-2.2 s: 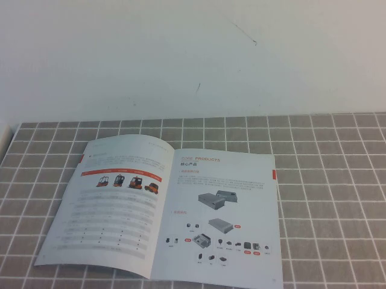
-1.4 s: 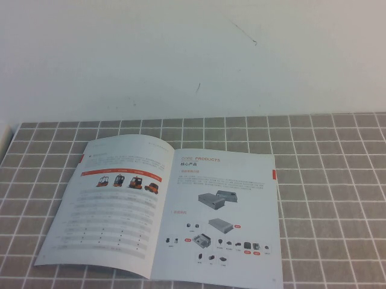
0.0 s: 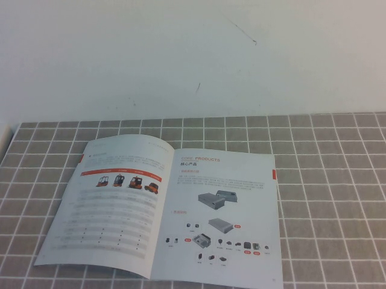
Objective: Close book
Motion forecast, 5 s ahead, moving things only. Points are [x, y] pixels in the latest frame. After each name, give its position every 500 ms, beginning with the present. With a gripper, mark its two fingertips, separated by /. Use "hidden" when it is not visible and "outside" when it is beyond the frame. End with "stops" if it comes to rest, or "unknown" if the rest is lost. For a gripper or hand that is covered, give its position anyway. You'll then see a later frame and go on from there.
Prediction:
white product brochure: [163, 211] [163, 211] [163, 211] [163, 211] [162, 210] [171, 208] [198, 207] [212, 210] [214, 213] stops
left gripper: outside outside [46, 196]/[46, 207] [56, 176]/[56, 185] [68, 183]/[68, 191] [84, 182]/[84, 190] [137, 168]/[138, 175] [134, 144]/[135, 152] [79, 117]/[80, 125] [46, 96]/[48, 105] [112, 129]/[113, 139]
right gripper: outside outside [354, 135]/[357, 144] [272, 190]/[276, 199] [245, 209]/[250, 218] [242, 211]/[247, 220] [242, 211]/[247, 220] outside outside outside outside

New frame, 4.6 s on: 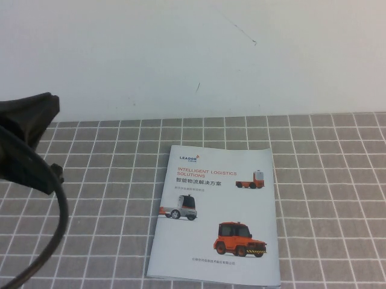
left gripper: [57, 96]/[59, 106] [126, 138]/[126, 148] [154, 156]/[154, 166] [115, 128]/[116, 137] outside outside outside outside outside outside outside

